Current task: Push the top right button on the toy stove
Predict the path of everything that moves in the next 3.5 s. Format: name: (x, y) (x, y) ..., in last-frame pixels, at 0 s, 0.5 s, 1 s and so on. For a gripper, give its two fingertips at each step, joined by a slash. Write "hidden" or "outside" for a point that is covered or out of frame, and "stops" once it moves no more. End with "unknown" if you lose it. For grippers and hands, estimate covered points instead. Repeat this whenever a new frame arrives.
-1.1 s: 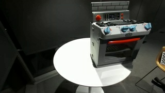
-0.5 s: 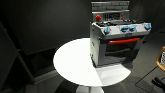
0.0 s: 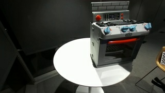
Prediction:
black robot gripper: outside (149, 15)/(157, 12) (136, 13)/(143, 11) (127, 14)/(135, 12) (123, 15)/(131, 13) (122, 15)/(130, 13) (128, 15)/(136, 14) (132, 16)/(141, 14)

